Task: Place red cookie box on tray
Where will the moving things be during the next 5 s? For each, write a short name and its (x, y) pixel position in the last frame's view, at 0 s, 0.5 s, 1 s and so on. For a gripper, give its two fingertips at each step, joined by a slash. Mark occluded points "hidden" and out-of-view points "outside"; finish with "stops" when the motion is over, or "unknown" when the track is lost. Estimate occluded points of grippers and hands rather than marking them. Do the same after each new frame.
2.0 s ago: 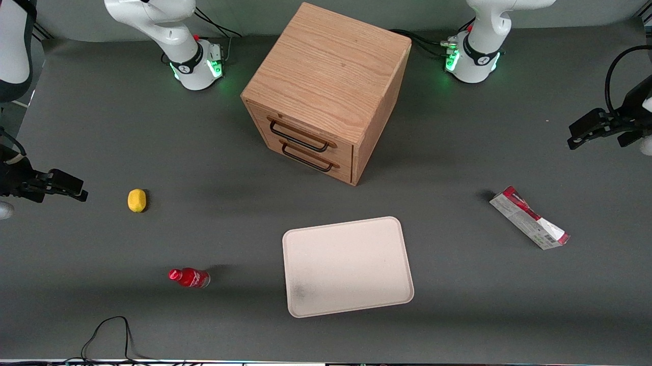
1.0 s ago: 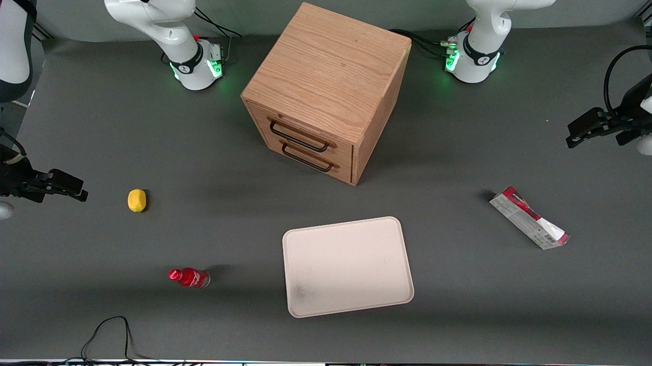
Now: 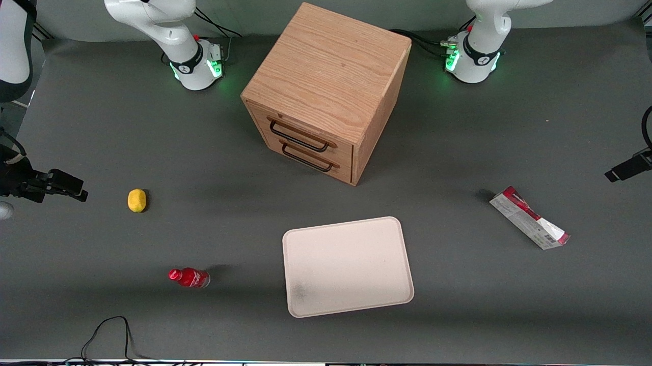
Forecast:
red and white cookie box: (529, 218) (529, 218) (529, 218) (529, 218) (529, 218) (529, 218) (529, 218) (530, 218) (546, 215) (576, 197) (604, 173)
gripper: (610, 177)/(645, 159) (610, 180)/(641, 157) (573, 203)/(598, 182) (545, 215)/(565, 195) (532, 224)/(550, 205) (523, 228)/(539, 210) (524, 226)/(534, 214) (528, 220)/(529, 219) (546, 217)/(546, 217) (575, 199)/(576, 198) (608, 176)/(609, 175)

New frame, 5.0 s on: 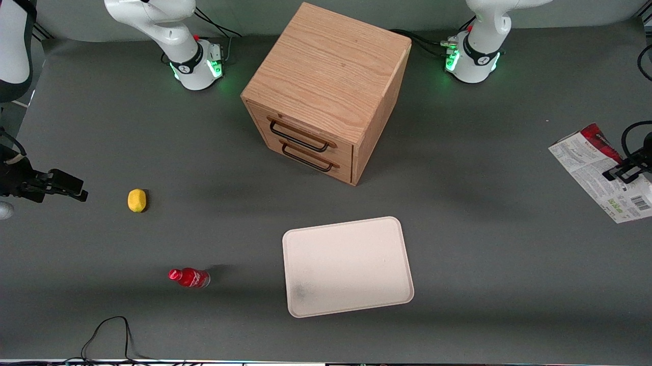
red and white cookie box: (605, 173) (579, 181) (534, 195) (468, 208) (420, 214) (407, 227) (398, 246) (397, 251) stops
gripper: (607, 177)/(608, 176) (583, 182)/(584, 182) (528, 199)/(529, 199) (459, 211)/(460, 211) (414, 218)/(416, 217) (404, 228)/(406, 228) (395, 248)/(396, 248) (393, 254)/(394, 254) (394, 253)/(397, 253) (385, 256)/(409, 252) (395, 248)/(427, 241)

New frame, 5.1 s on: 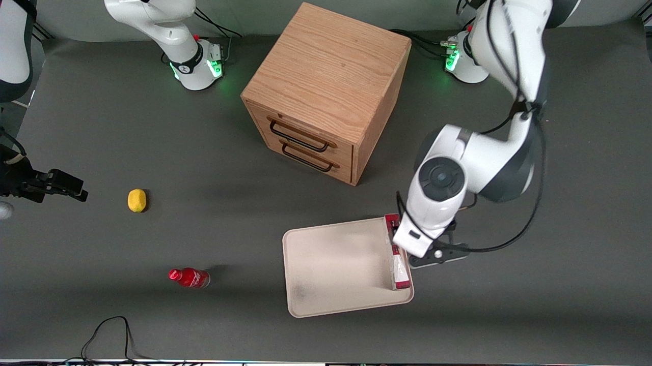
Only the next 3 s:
gripper: (403, 242)/(436, 234) (452, 202)/(495, 196) (524, 179)/(573, 178) (578, 177)/(627, 178) (571, 156)/(619, 155) (574, 142)/(620, 138) (566, 136)/(612, 132)

